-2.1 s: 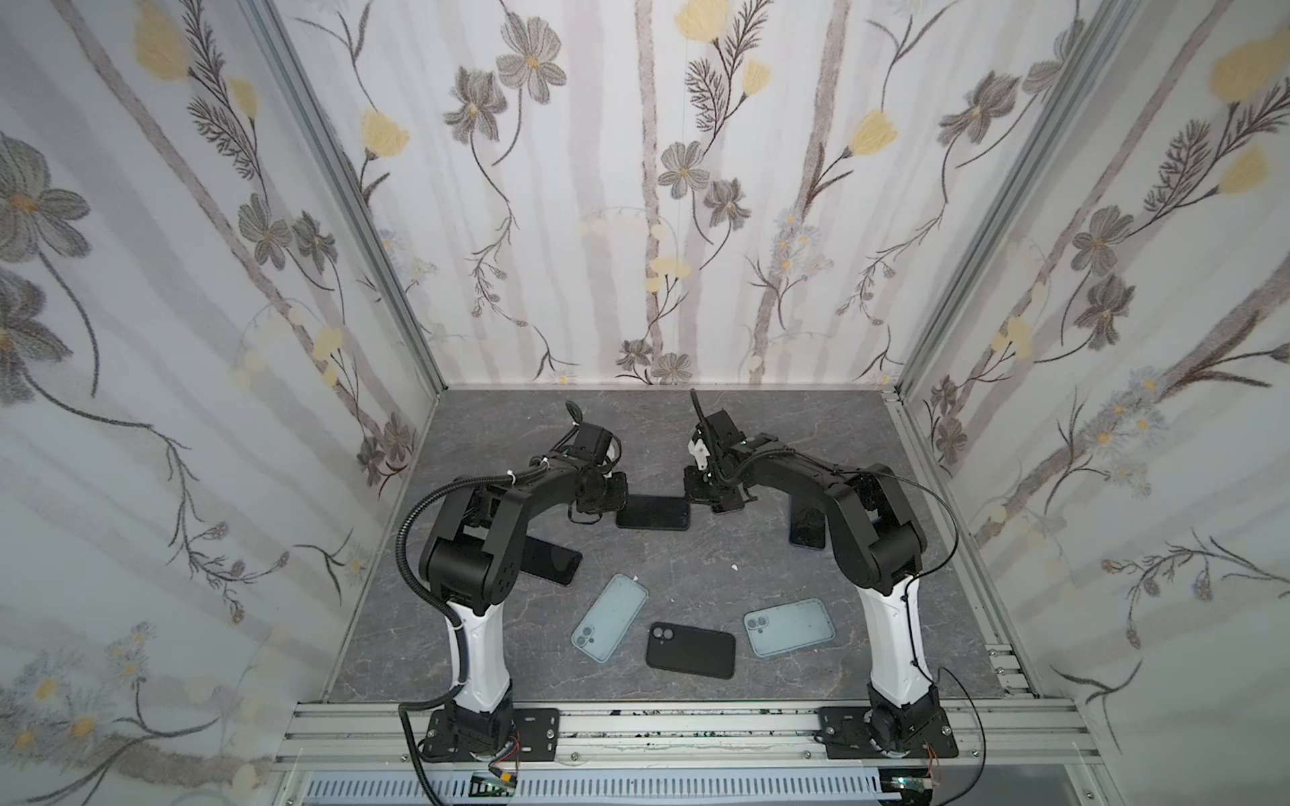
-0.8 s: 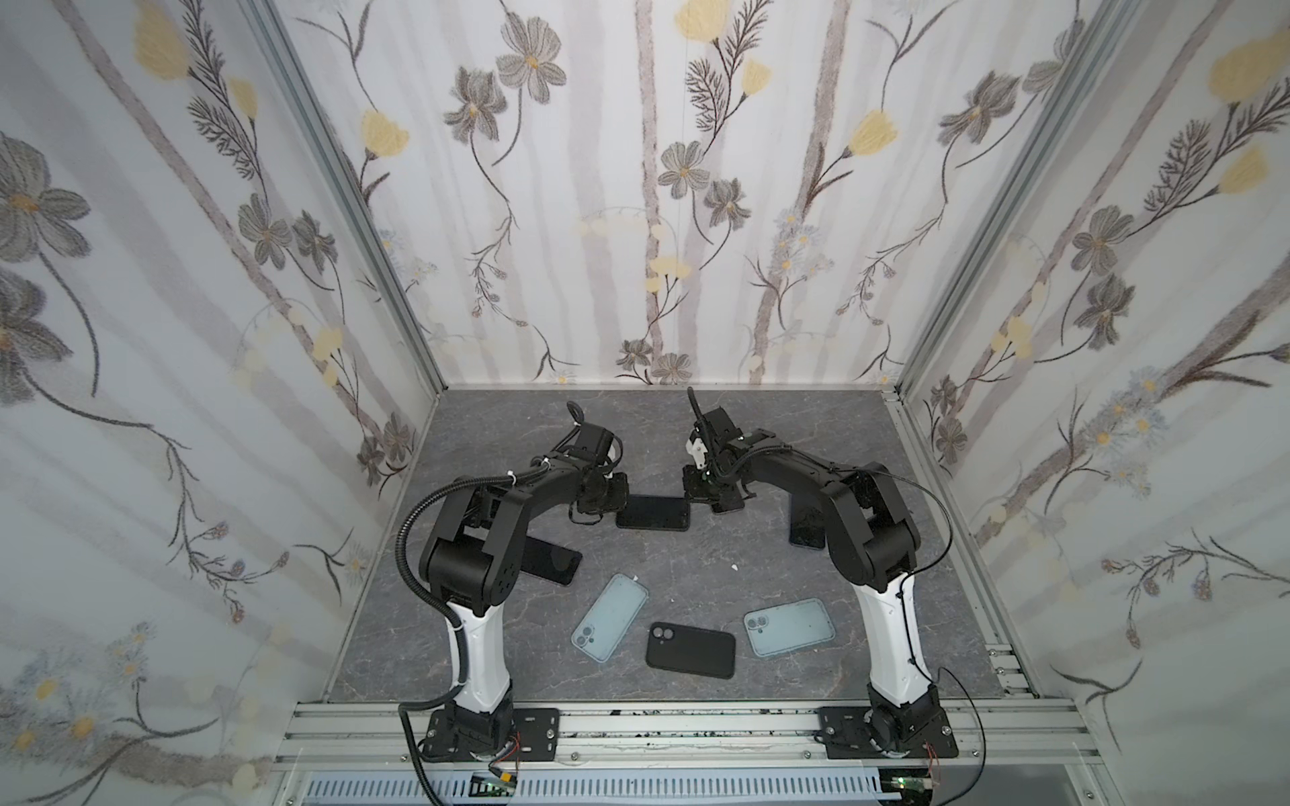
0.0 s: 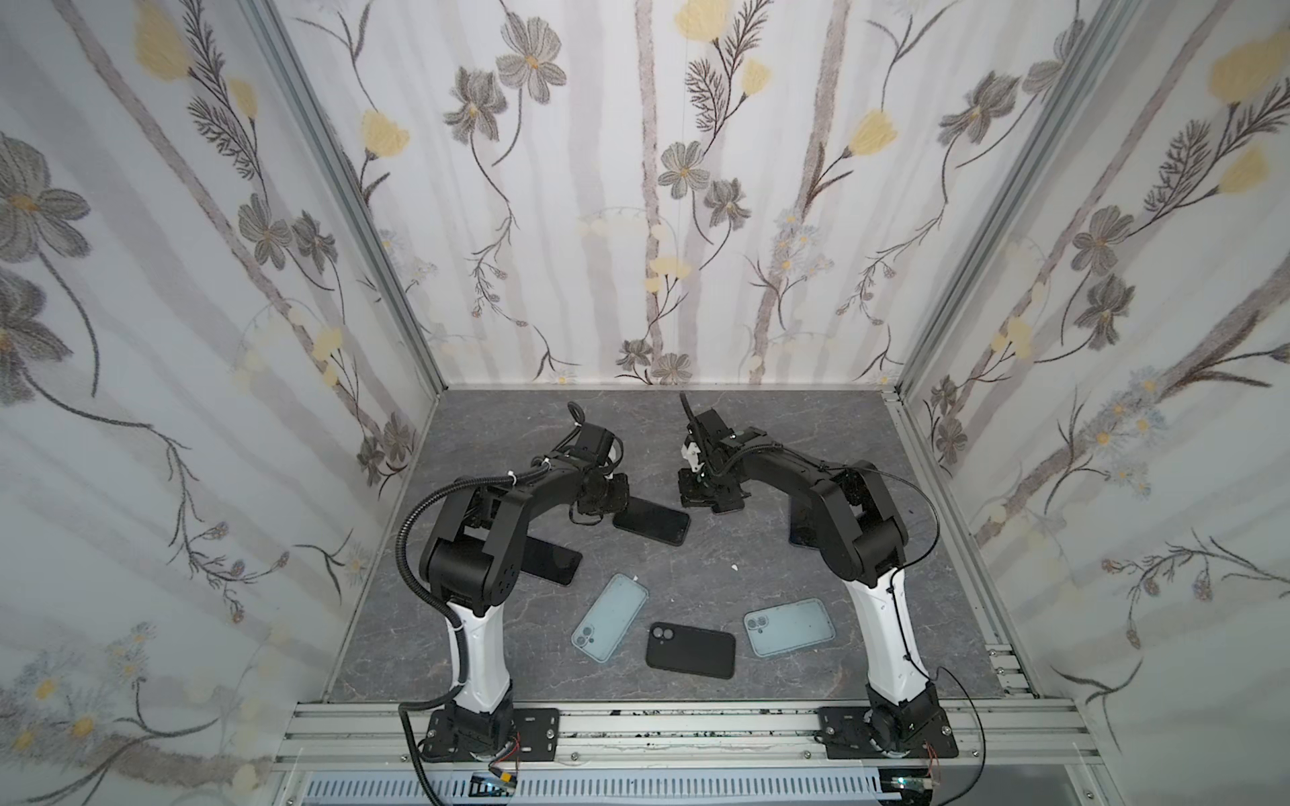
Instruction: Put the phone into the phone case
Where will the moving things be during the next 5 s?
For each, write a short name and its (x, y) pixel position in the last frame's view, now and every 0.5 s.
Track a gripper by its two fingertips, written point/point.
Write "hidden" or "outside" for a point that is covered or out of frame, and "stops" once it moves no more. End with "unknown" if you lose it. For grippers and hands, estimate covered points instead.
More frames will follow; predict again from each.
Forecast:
robot's left gripper: (619, 505)/(627, 504) (619, 504)/(627, 503) (620, 505)/(628, 503) (620, 505)/(628, 504) (620, 505)/(628, 504) (616, 486)/(625, 485) (562, 501)/(602, 504) (546, 514)/(597, 522) stops
robot's right gripper: (685, 503)/(686, 503) (686, 505)/(688, 505) (687, 513)/(690, 513) (688, 517)/(690, 517) (687, 521)/(690, 520) (673, 507)/(685, 502) (649, 503)/(681, 470) (646, 540)/(668, 503) (649, 545)/(669, 509) (649, 541)/(665, 514) (637, 517)/(659, 499)

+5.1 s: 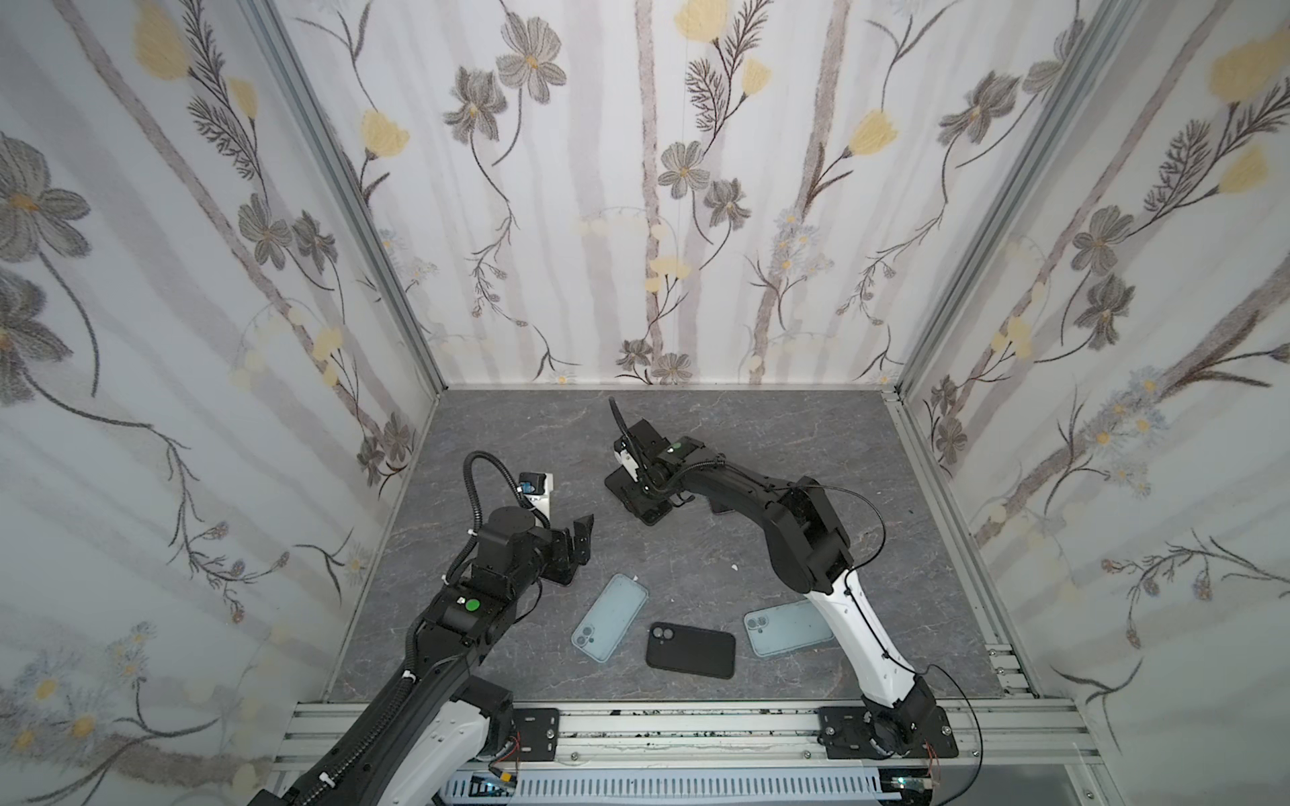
phone in black case: (637, 494) (627, 457) stops
robot's left gripper: (539, 513)/(591, 519) (539, 513)/(591, 518) (539, 513)/(590, 518) (535, 511)/(587, 516) (534, 510)/(586, 515) (533, 511)/(586, 515) (562, 495)/(606, 499) (593, 569)/(633, 564) (593, 585)/(631, 576) (592, 589)/(630, 581) (593, 576)/(631, 568)
robot's right gripper: (632, 507)/(656, 491) (621, 465)/(647, 459) (618, 446)/(644, 445) (617, 446)/(645, 445) (615, 449)/(646, 448) (626, 424)/(658, 422) (688, 451)/(721, 446) (708, 492)/(745, 483) (707, 490)/(742, 481) stops

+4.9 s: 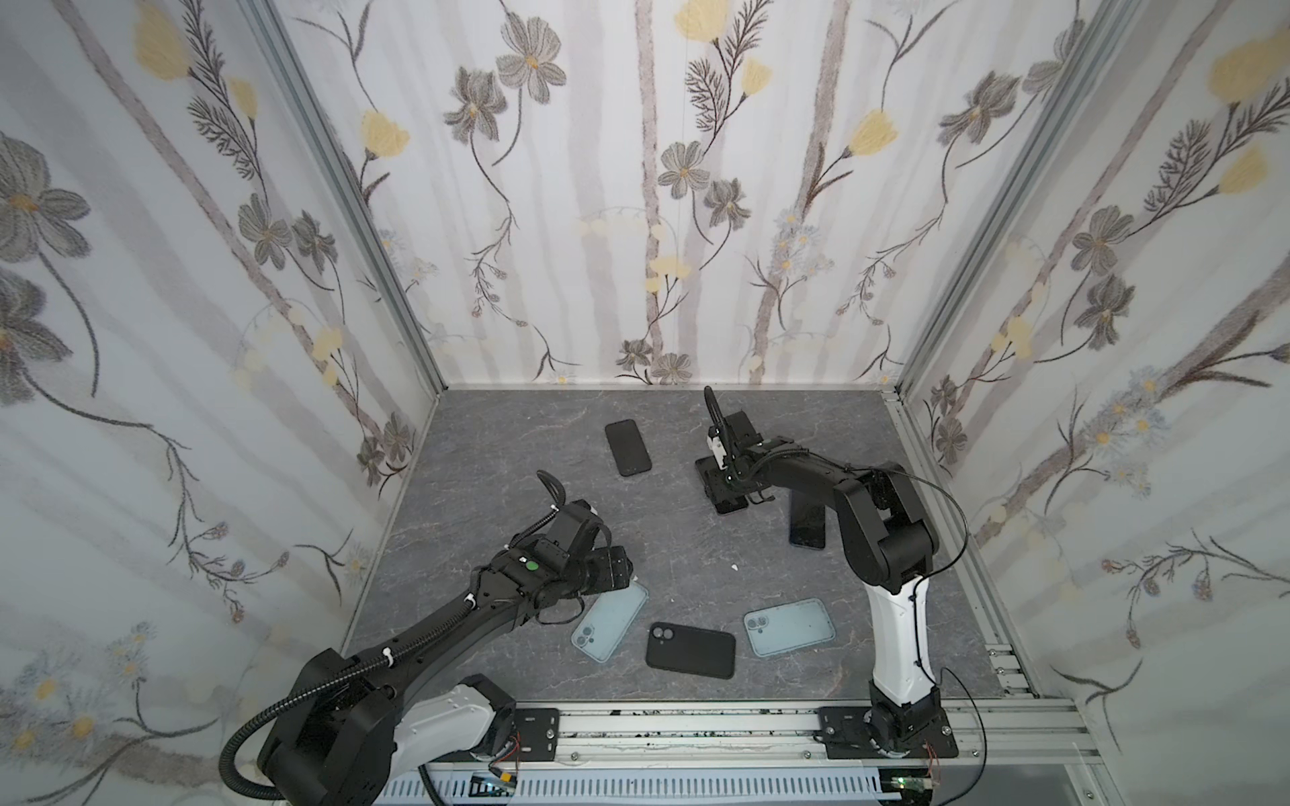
black smartphone: (722, 484) (718, 500) (718, 498) (713, 494) (699, 488) (681, 492) (669, 502) (668, 499) (651, 455) (667, 404) (678, 397)
robot's left gripper: (593, 576)/(631, 569) (596, 567)/(634, 560) (596, 565)/(635, 560) (601, 567)/(638, 561) (609, 502)/(642, 495) (620, 481)/(646, 475) (637, 488)/(649, 485) (642, 490)/(644, 490) (627, 454)/(629, 454) (630, 365)/(631, 366) (637, 403)/(638, 405)
robot's right gripper: (709, 492)/(735, 484) (708, 508)/(733, 496) (708, 506)/(732, 494) (703, 503)/(727, 489) (691, 501)/(713, 482) (672, 512)/(689, 485) (662, 523)/(675, 493) (659, 521)/(672, 491) (661, 479)/(694, 436) (768, 400)/(807, 378) (747, 415)/(755, 391)

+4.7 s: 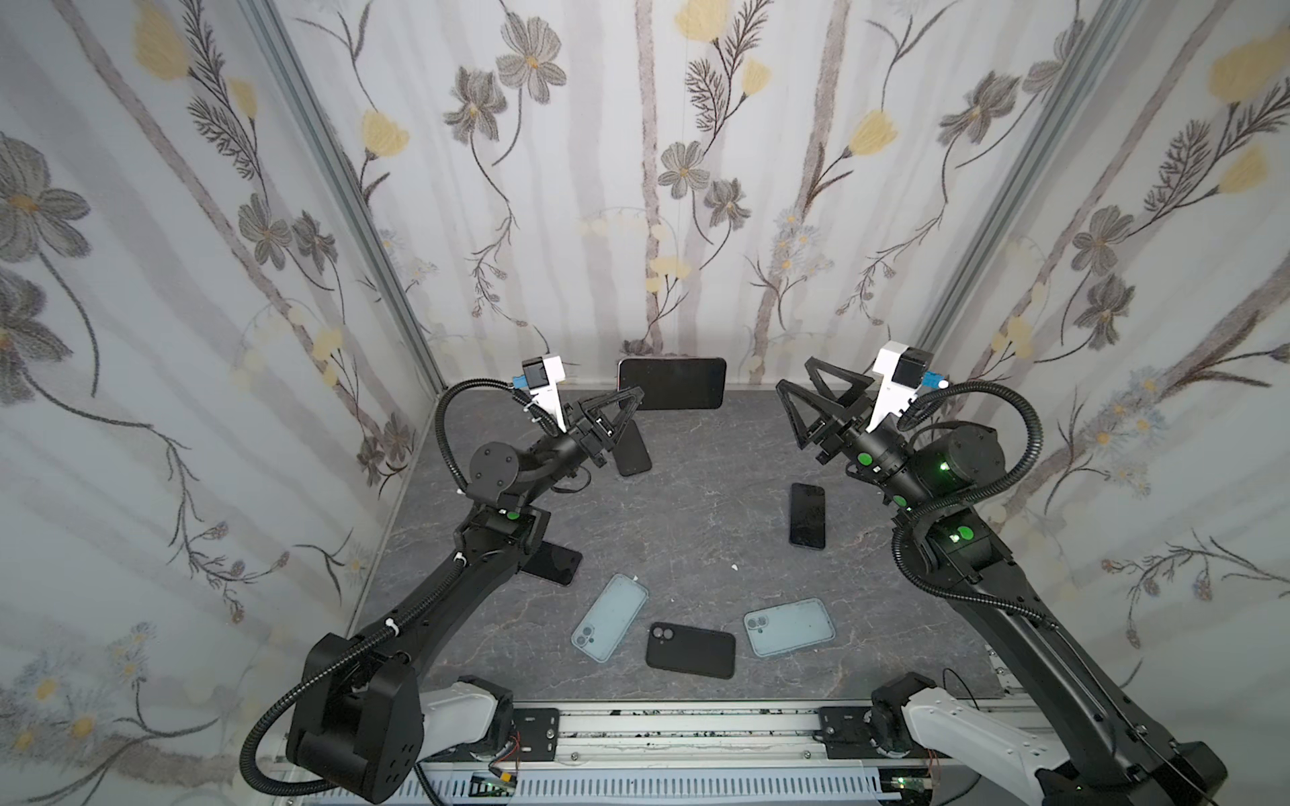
black smartphone: (673, 383) (681, 407) (684, 418) (687, 423) (687, 425) (712, 411) (736, 403) (751, 420) (755, 426) stops
light blue phone case: (609, 619) (609, 619) (609, 619) (609, 619) (609, 619) (609, 619) (609, 619) (609, 619) (609, 619) (609, 619) (625, 596)
robot's left gripper: (635, 385)/(636, 386) (638, 406)/(638, 408) (639, 415)/(639, 418) (641, 418)/(641, 420) (643, 418)/(643, 421) (625, 390)/(634, 406) (597, 391)/(620, 394) (629, 526)/(652, 523) (634, 586)/(657, 578) (624, 599)/(650, 588) (625, 577)/(651, 565)
robot's right gripper: (778, 385)/(802, 365) (731, 439)/(731, 408) (720, 432)/(720, 423) (719, 430)/(719, 422) (717, 428)/(717, 426) (719, 421)/(720, 419) (768, 407)/(770, 406) (768, 423)/(769, 423) (772, 430)/(774, 430) stops

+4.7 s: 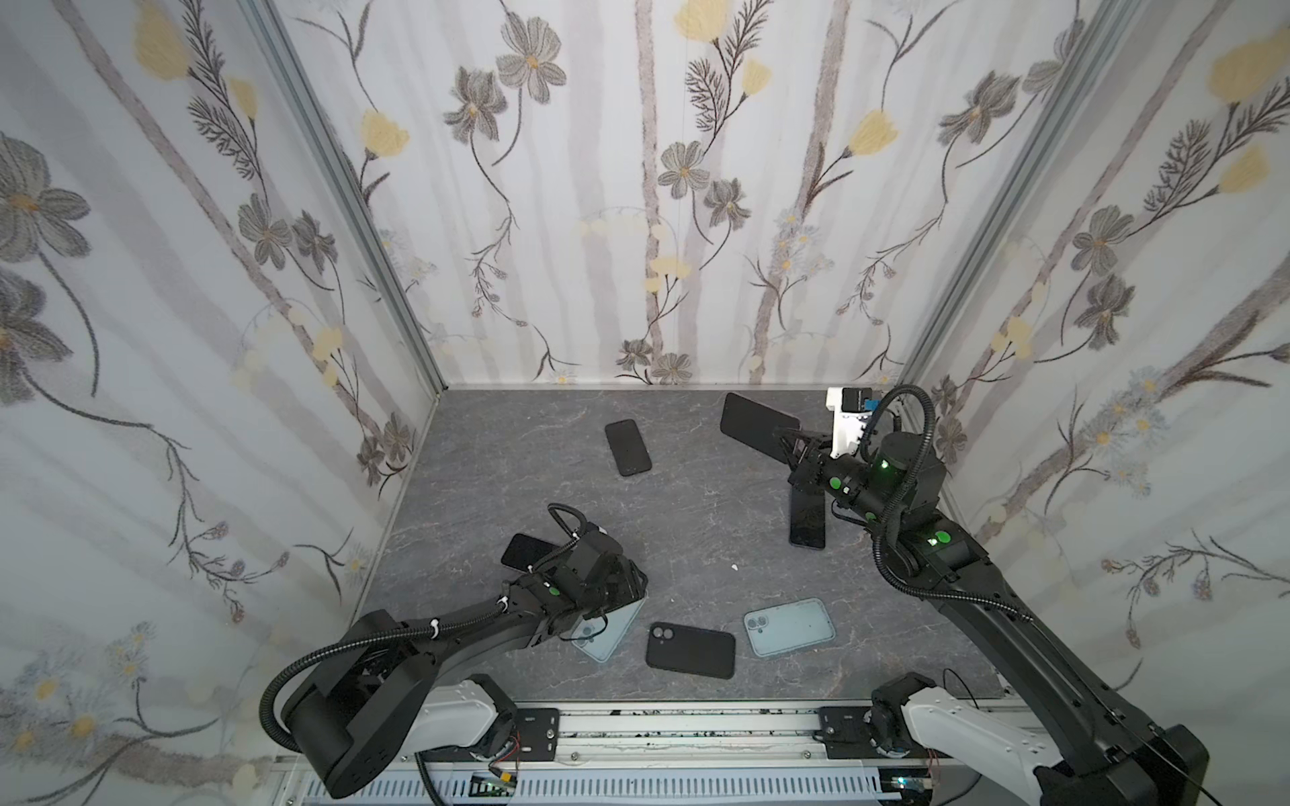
black smartphone: (760, 427) (766, 426) (772, 426) (774, 425) (770, 424) (766, 423) (737, 450) (713, 479) (699, 496) (694, 499) (688, 502)
light blue phone case: (609, 619) (635, 581) (661, 544) (678, 521) stops
robot's left gripper: (618, 592)/(644, 580) (636, 566)/(661, 555) (682, 520)/(707, 513) (714, 507)/(738, 502) (718, 480)/(744, 477) (663, 450)/(691, 448) (600, 444)/(626, 436) (616, 456)/(638, 446) (625, 480)/(645, 467) (643, 506)/(661, 494) (640, 506)/(656, 496)
robot's right gripper: (775, 430)/(777, 430) (781, 429)/(783, 429) (787, 427)/(789, 427) (792, 425)/(794, 425) (797, 415)/(799, 415) (797, 409)/(798, 409) (750, 447)/(751, 447) (725, 475)/(727, 475) (713, 490)/(714, 491) (706, 493)/(707, 494) (700, 494)/(701, 495)

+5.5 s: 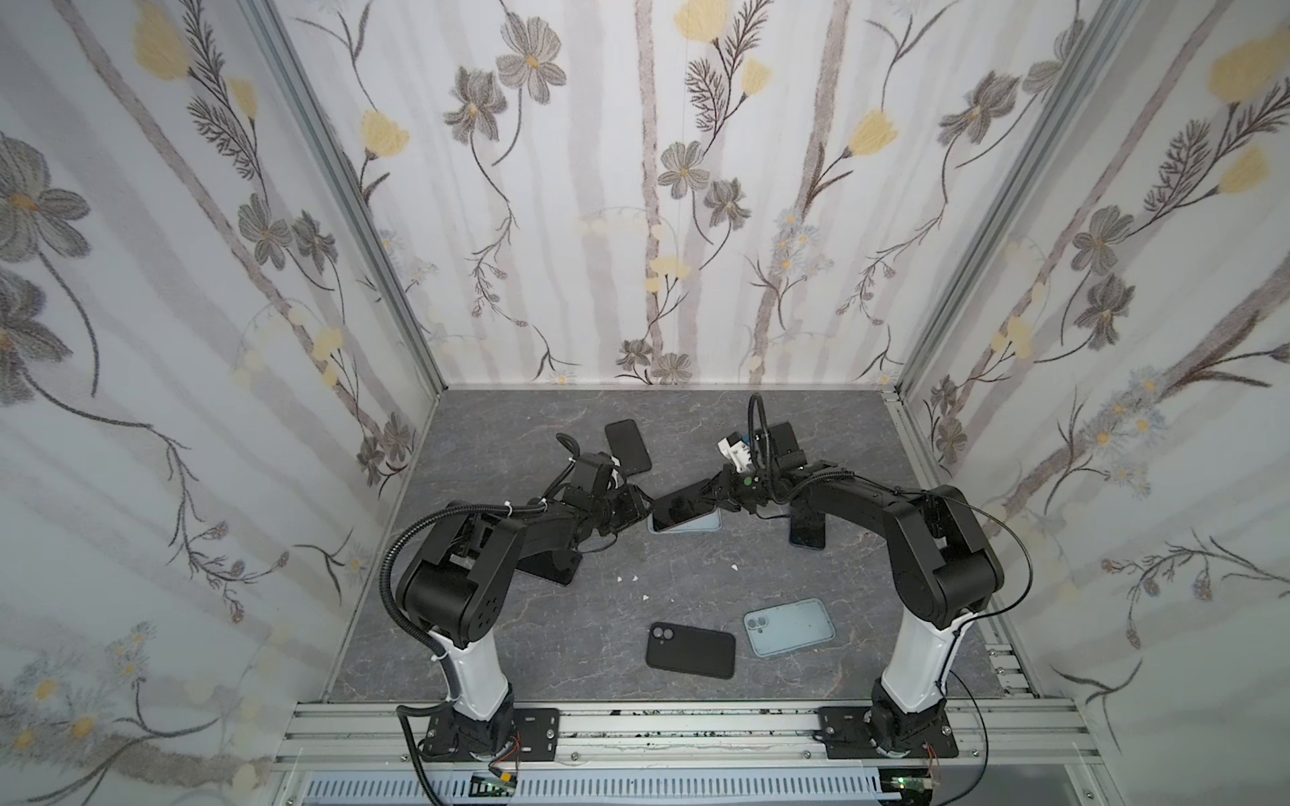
robot's right gripper: (696, 497)/(697, 498) (694, 500)/(696, 501) (693, 502)/(694, 503) (696, 505)/(698, 506) (700, 509)/(711, 513) (703, 507)/(722, 513) (715, 502)/(729, 506) (720, 519)/(727, 521) stops

